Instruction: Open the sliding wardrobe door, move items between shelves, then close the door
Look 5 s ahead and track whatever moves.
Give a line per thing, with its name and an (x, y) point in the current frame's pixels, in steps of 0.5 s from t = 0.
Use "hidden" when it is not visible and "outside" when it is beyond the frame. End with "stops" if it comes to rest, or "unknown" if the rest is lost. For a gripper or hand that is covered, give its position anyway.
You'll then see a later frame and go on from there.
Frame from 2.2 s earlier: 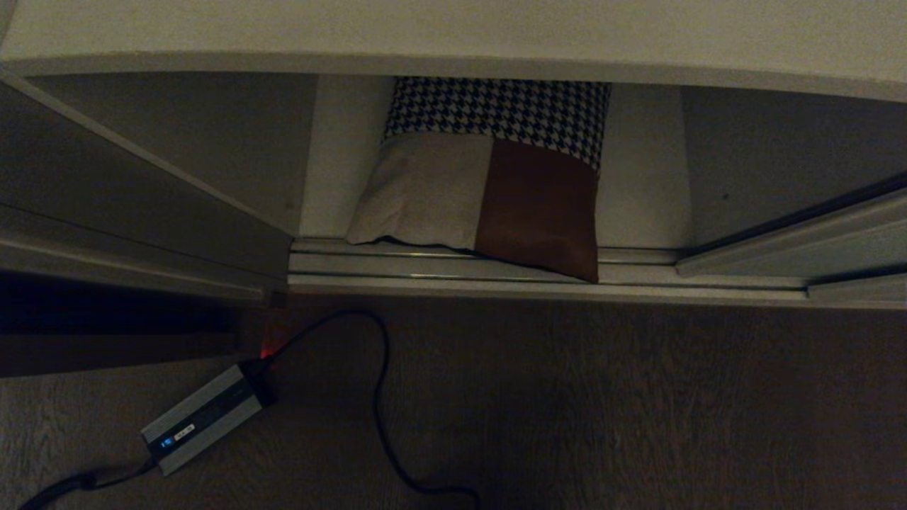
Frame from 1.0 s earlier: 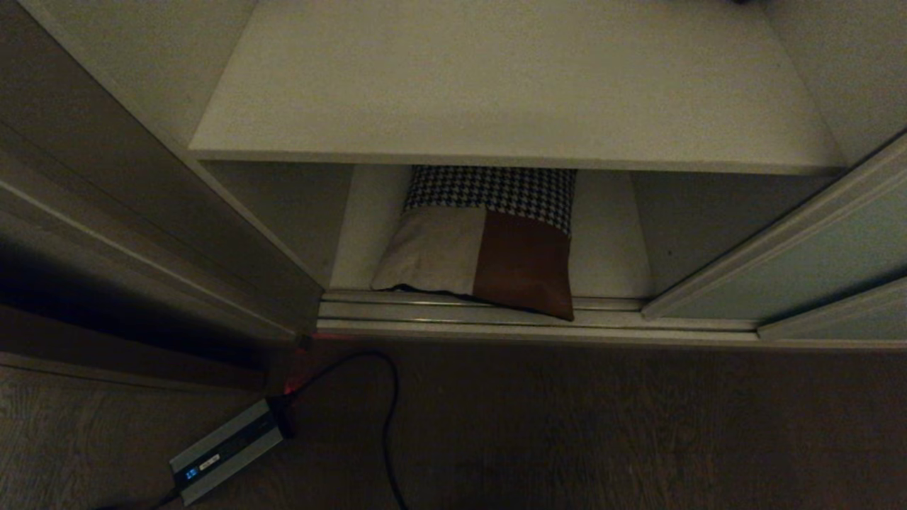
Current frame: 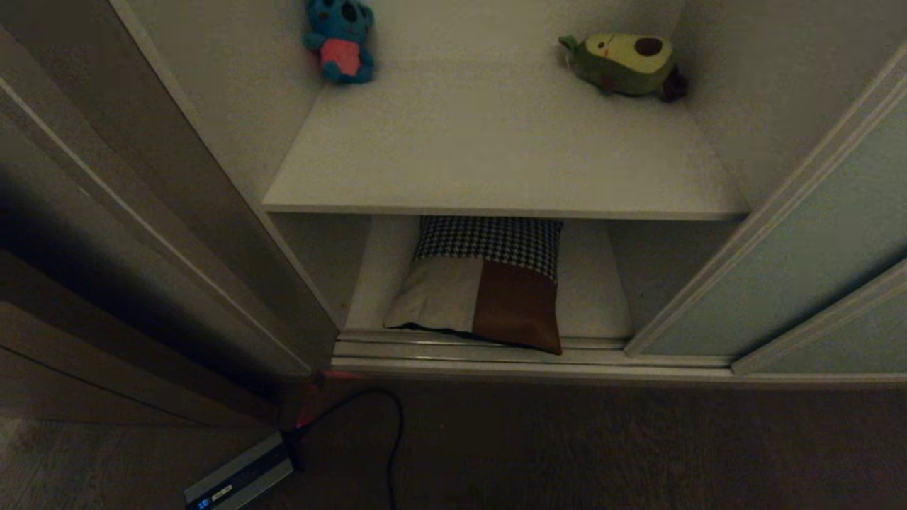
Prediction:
patchwork houndstooth cushion: (480, 273) (480, 278) (480, 281) (478, 281) (467, 282) (461, 283) (455, 284) stops

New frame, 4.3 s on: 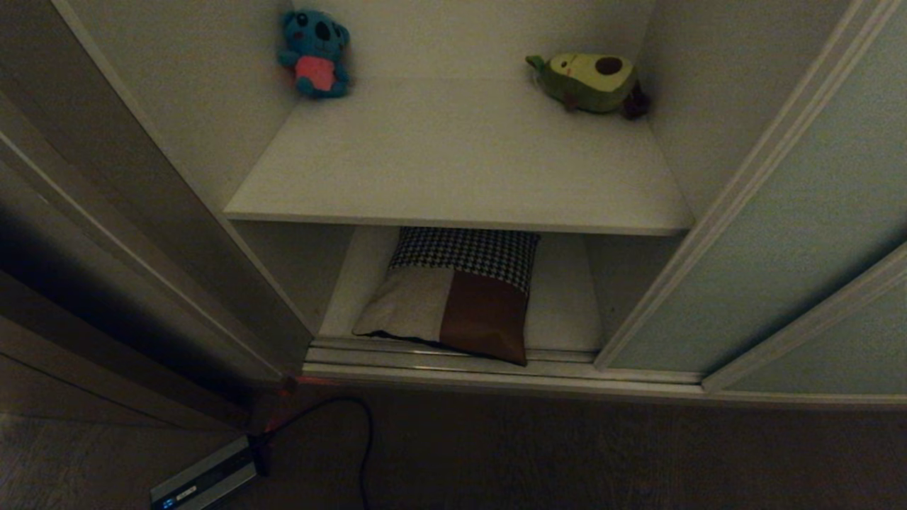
frosted sliding wardrobe door: (846, 344) (846, 344) (846, 344) (846, 344) (846, 344) (846, 344) (847, 344) (844, 340) (830, 315) (809, 275) (776, 247)

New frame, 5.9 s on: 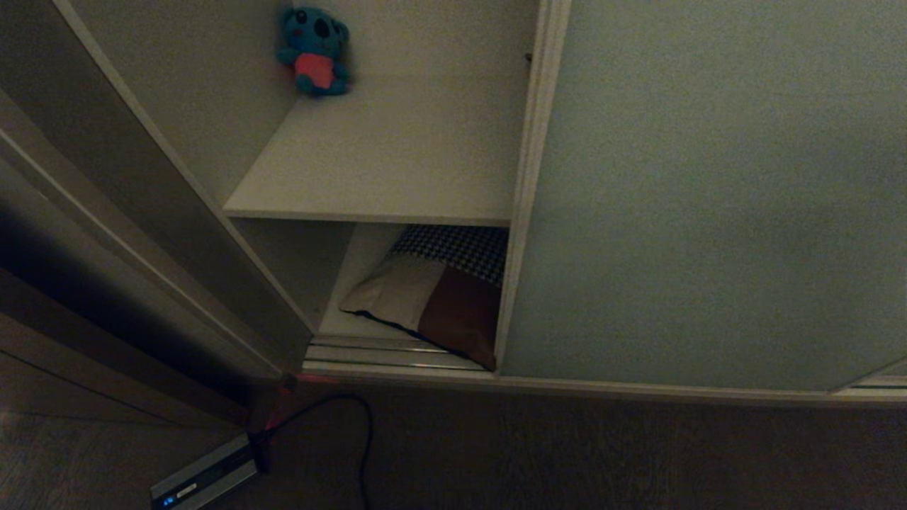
frosted sliding wardrobe door: (716, 201) (699, 199) (682, 197) (669, 195) stops

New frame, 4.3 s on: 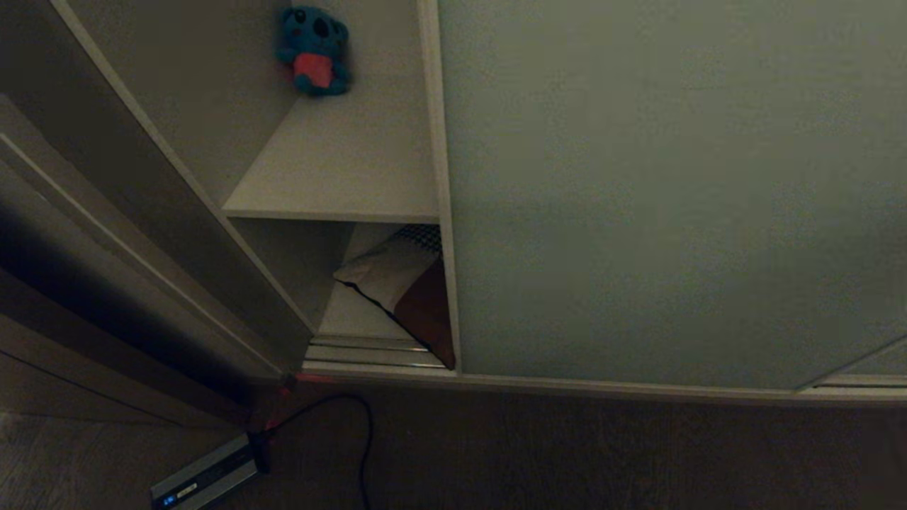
frosted sliding wardrobe door: (669, 195) (668, 195) (667, 195) (654, 193) (630, 188) (596, 183) (562, 177) (520, 171) (485, 167) (472, 165) (467, 164)

